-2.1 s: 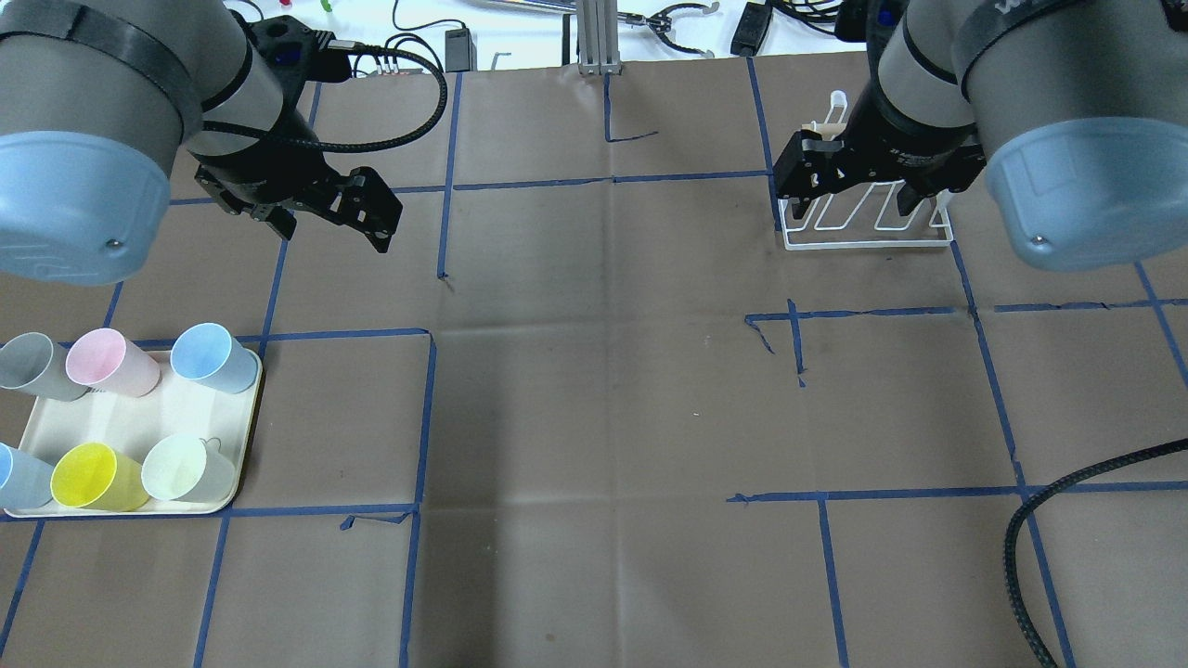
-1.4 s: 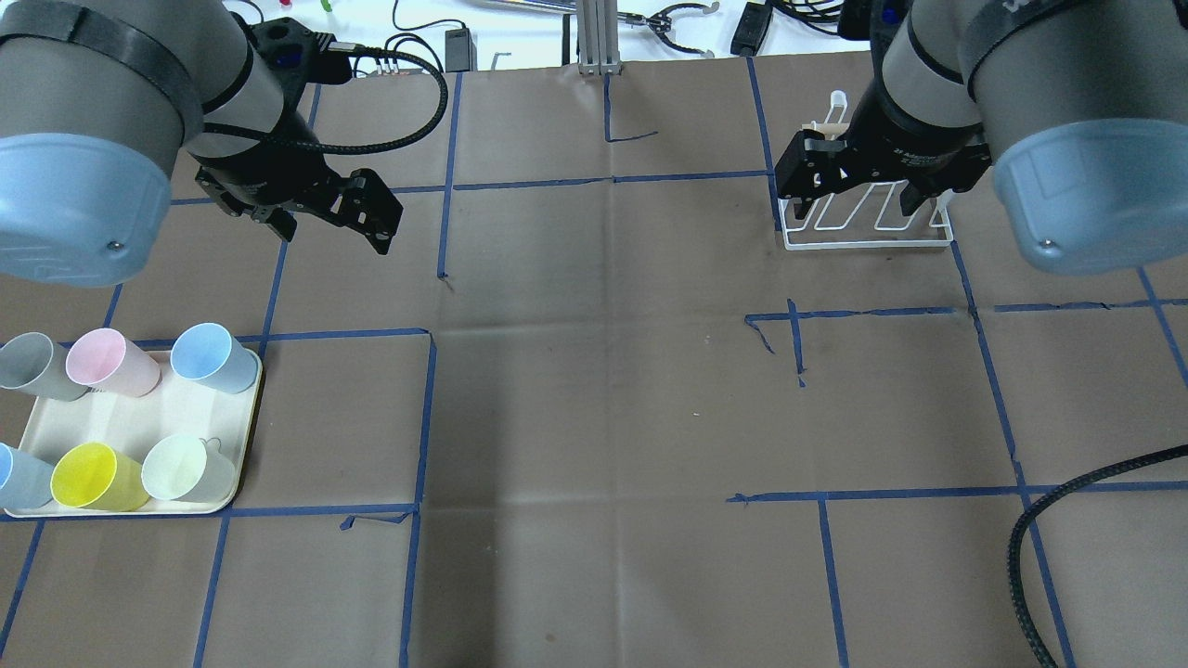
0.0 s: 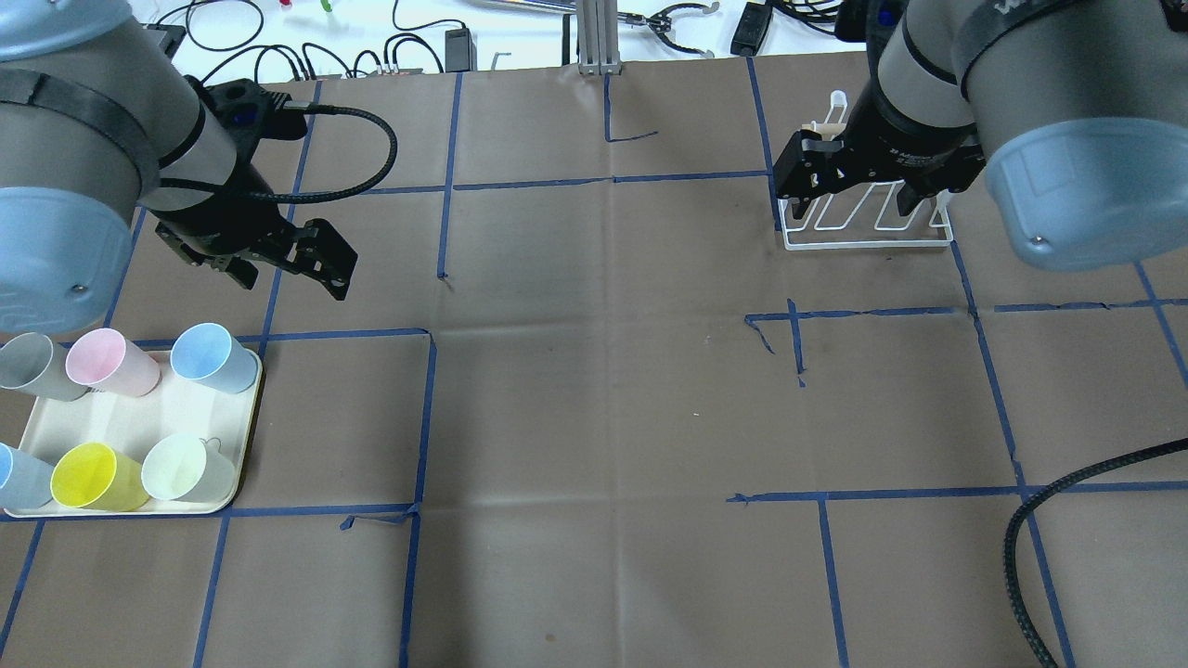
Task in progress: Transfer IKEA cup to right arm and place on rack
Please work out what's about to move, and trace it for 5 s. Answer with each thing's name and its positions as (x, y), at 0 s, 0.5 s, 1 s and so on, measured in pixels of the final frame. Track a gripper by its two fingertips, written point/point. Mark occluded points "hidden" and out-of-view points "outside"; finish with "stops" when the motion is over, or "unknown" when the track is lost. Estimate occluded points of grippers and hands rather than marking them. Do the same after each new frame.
light blue cup: (215, 358) (215, 358) (215, 358) (215, 358) (215, 358) (215, 358) (215, 358) (208, 355) (166, 329) (174, 266) (240, 179)
robot's left gripper: (259, 281)/(343, 290) (185, 334)/(266, 338) (147, 338)/(226, 340) (159, 334)/(234, 335) (185, 353)/(254, 353) (195, 365)/(261, 364) (205, 365)/(255, 365) (226, 358)/(227, 358) (190, 330)/(192, 330) (142, 263)/(144, 263) (219, 177)/(221, 177)
robot's right gripper: (799, 211)/(894, 209) (799, 211)/(895, 209) (799, 210)/(895, 210) (767, 150)/(856, 169) (736, 115)/(814, 154) (727, 93)/(791, 150) (697, 68)/(735, 143) (667, 79)/(695, 160) (659, 89)/(687, 169) (665, 90)/(681, 177) (671, 104)/(676, 193)

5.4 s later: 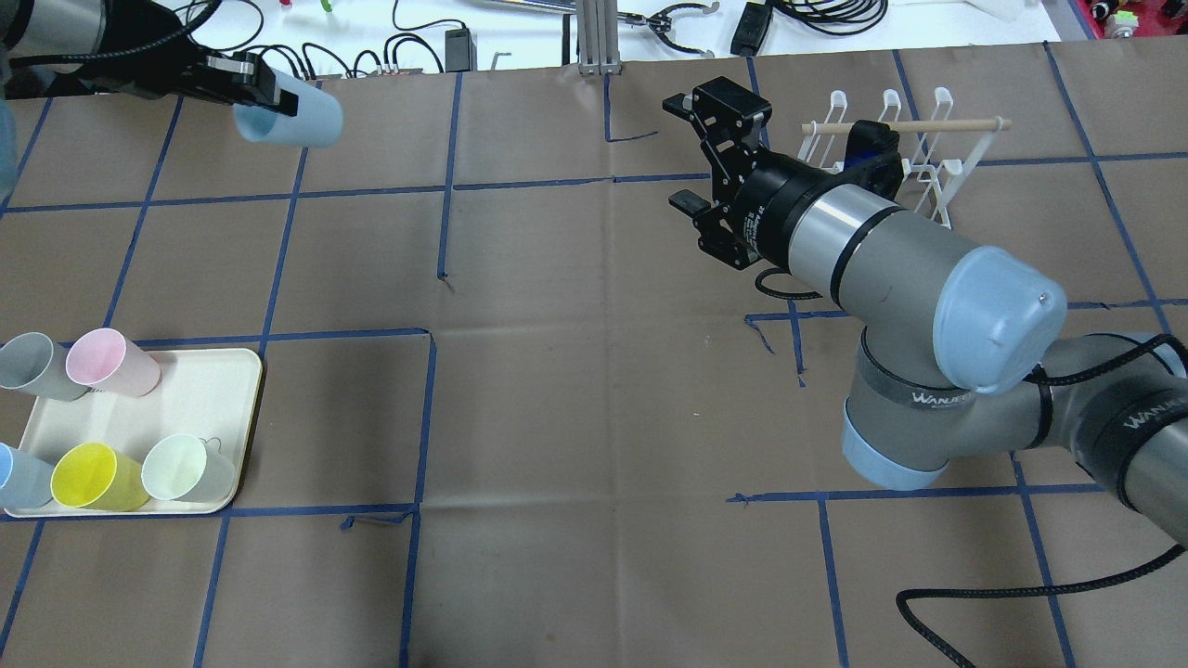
light blue cup: (288, 115) (406, 66) (501, 94) (564, 114) (586, 120) stops
robot's left gripper: (294, 107)/(295, 107) (408, 68)/(409, 69) (493, 112)/(494, 113) (569, 143)/(570, 144) (577, 146)/(578, 147) stops
robot's right gripper: (672, 105)/(676, 192) (673, 110)/(677, 196) (670, 119)/(675, 203) (655, 133)/(660, 214) (647, 117)/(653, 200) (627, 96)/(634, 180) (611, 76)/(618, 159) (604, 71)/(610, 154) (597, 76)/(604, 158) (593, 81)/(600, 155) (589, 89)/(595, 148)

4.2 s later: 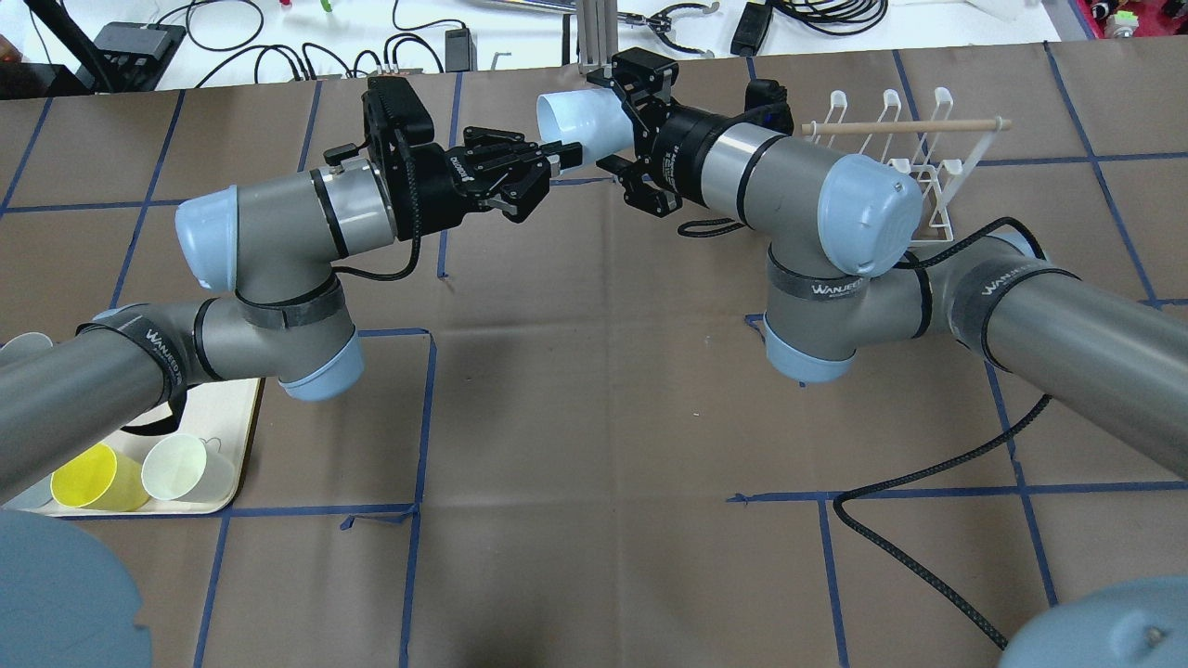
light blue cup: (588, 126) (585, 126) (585, 126) (585, 126) (598, 118) (652, 100) (738, 77) (812, 58) (857, 48) (860, 52) (853, 64)
robot's left gripper: (579, 149)/(580, 150) (579, 149)/(580, 150) (570, 137)/(585, 152) (544, 121)/(582, 159) (447, 101)/(488, 130) (371, 99)/(418, 108) (359, 144)/(421, 137) (341, 183)/(419, 176) (275, 200)/(367, 198) (270, 221)/(362, 219) (215, 291)/(305, 288)
robot's right gripper: (596, 77)/(603, 158) (590, 89)/(596, 147) (589, 89)/(595, 148) (589, 89)/(595, 147) (600, 78)/(606, 136) (655, 55)/(671, 105) (739, 33)/(773, 62) (811, 18)/(855, 32) (840, 23)/(891, 23) (840, 25)/(890, 22) (830, 45)/(879, 43)

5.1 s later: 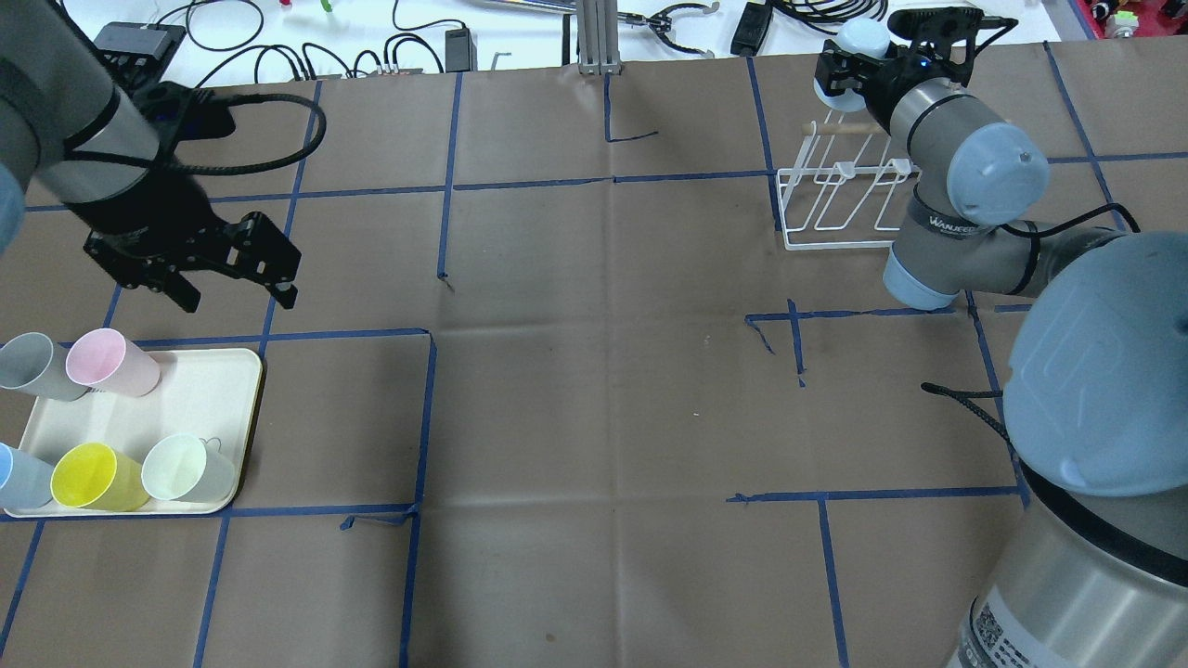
light blue cup: (852, 67) (836, 116) (834, 124) (834, 124) (834, 124) hidden hidden (834, 124) stops
pale whitish cup: (187, 469) (187, 469) (187, 469) (187, 469) (187, 469) (187, 469) (176, 453) (157, 428) (97, 348) (100, 250) (189, 132)
robot's left gripper: (200, 307)/(288, 302) (101, 394)/(186, 389) (78, 426)/(161, 421) (125, 445)/(202, 440) (163, 458)/(234, 455) (173, 467)/(240, 464) (191, 472)/(214, 471) (184, 444)/(186, 444) (115, 342)/(117, 342) (94, 239)/(96, 239) (203, 125)/(204, 125)
robot's right gripper: (829, 47)/(877, 44) (819, 57)/(881, 54) (818, 53)/(884, 49) (799, 28)/(868, 25) outside/(836, 26) (714, 16)/(751, 72) (644, 31)/(666, 105) (635, 22)/(651, 101) (637, 25)/(653, 104) (635, 41)/(651, 118) (644, 64)/(658, 139)

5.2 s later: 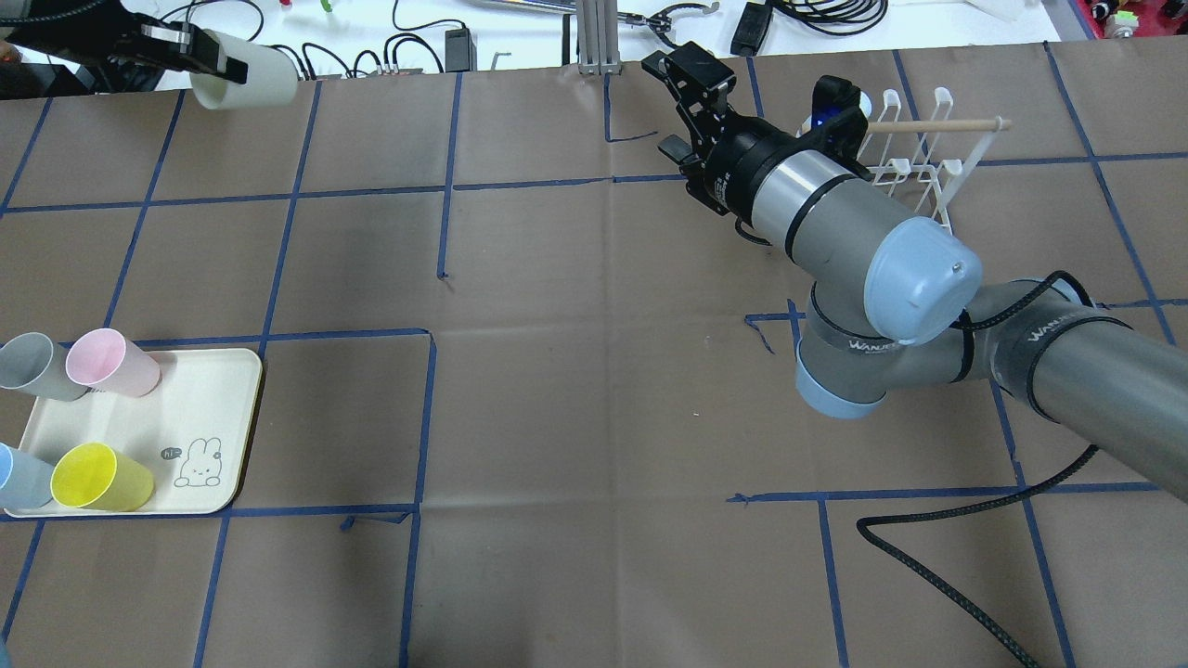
pale whitish cup: (243, 74) (345, 31) (459, 42) (544, 65) (578, 83) (581, 88) stops
robot's left gripper: (245, 72)/(246, 72) (344, 32)/(345, 32) (460, 63)/(461, 64) (539, 88)/(540, 89) (571, 120)/(572, 121) stops
robot's right gripper: (653, 61)/(666, 137) (683, 57)/(692, 133) (686, 64)/(695, 140) (688, 64)/(696, 140) (687, 64)/(689, 143) (672, 64)/(667, 145) (633, 64)/(632, 144) (608, 60)/(611, 138) (595, 48)/(598, 126) (589, 44)/(593, 122) (585, 49)/(589, 111)

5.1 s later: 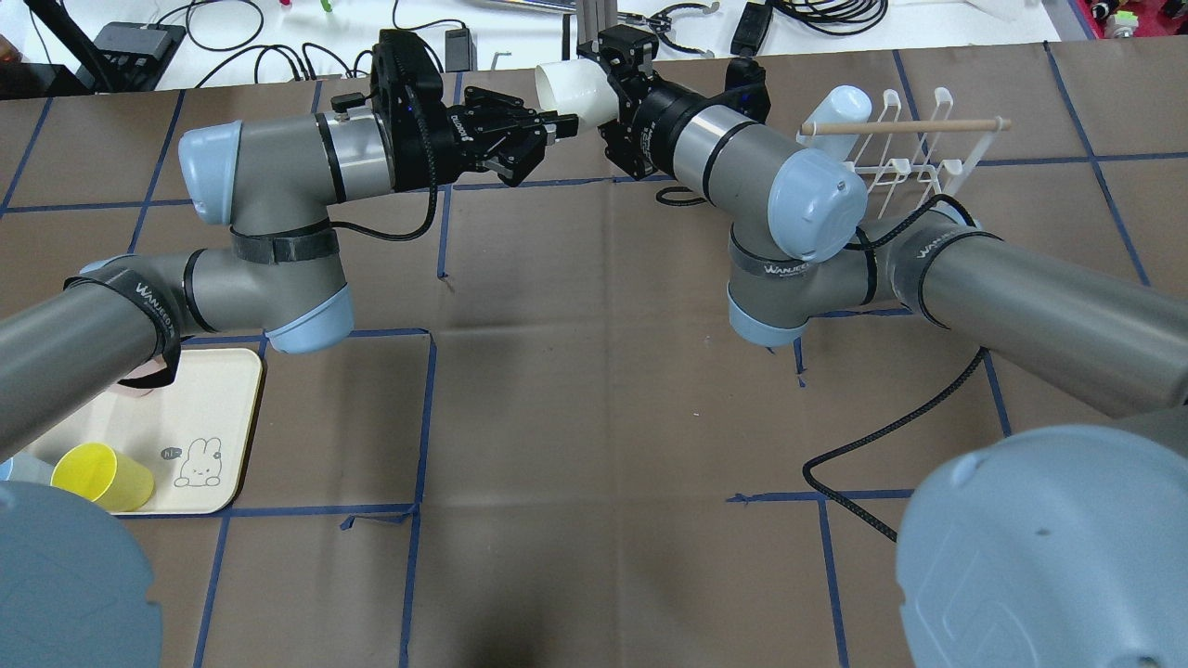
pale whitish cup: (583, 93) (583, 93) (584, 94) (586, 95) (622, 80) (707, 50) (798, 30) (889, 27) (948, 32) (952, 49) (956, 63)
robot's left gripper: (575, 121)/(576, 122) (573, 116)/(578, 123) (552, 99)/(582, 135) (506, 82)/(543, 124) (422, 60)/(458, 96) (369, 40)/(419, 59) (343, 82)/(405, 87) (325, 157)/(396, 160) (290, 212)/(374, 211) (277, 212)/(366, 213) (281, 206)/(370, 207)
robot's right gripper: (585, 49)/(589, 109) (583, 51)/(587, 105) (582, 52)/(586, 106) (584, 50)/(588, 104) (622, 31)/(627, 84) outside/(718, 38) outside outside outside (940, 15)/(989, 12) (932, 36)/(979, 35)

